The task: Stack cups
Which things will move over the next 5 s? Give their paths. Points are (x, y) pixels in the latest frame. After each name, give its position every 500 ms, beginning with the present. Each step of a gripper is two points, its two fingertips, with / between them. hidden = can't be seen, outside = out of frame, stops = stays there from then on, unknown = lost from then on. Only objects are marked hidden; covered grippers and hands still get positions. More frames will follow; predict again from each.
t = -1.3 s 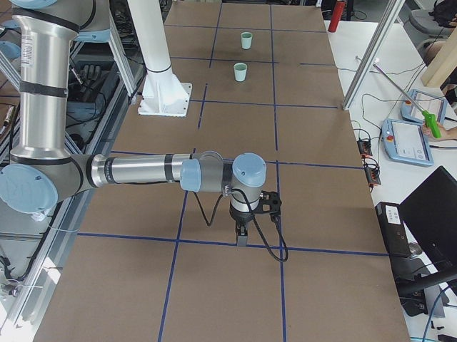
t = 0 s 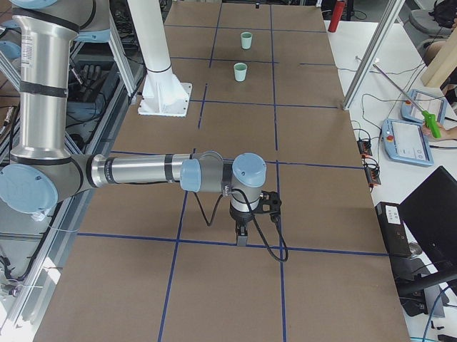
mint green cup: (246, 41) (246, 41) (246, 41) (246, 41) (246, 41) (247, 35) (248, 32) (245, 40) (242, 49) (244, 53) (245, 57)
right gripper: (257, 9)/(257, 6) (254, 21)/(254, 18) (251, 32)/(251, 28) (248, 38)/(248, 34) (246, 38)/(246, 36) (247, 32)/(247, 30) (247, 28)/(247, 26) (244, 37)/(244, 34) (241, 45)/(241, 43) (242, 49)/(242, 47) (243, 53)/(243, 51)

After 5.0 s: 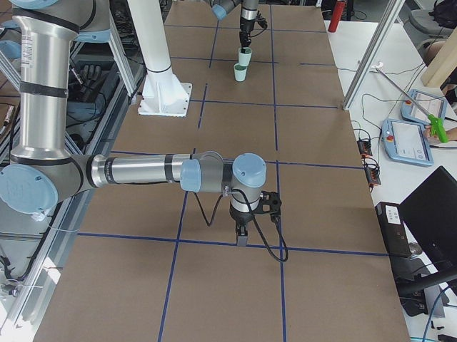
mint green cup: (245, 57) (242, 60) (241, 65) (241, 70) stops
right gripper: (243, 53)/(243, 51) (241, 55)/(241, 53) (242, 56)/(240, 52) (246, 49)/(243, 44) (256, 32)/(253, 27) (265, 15)/(264, 11) outside outside outside outside outside

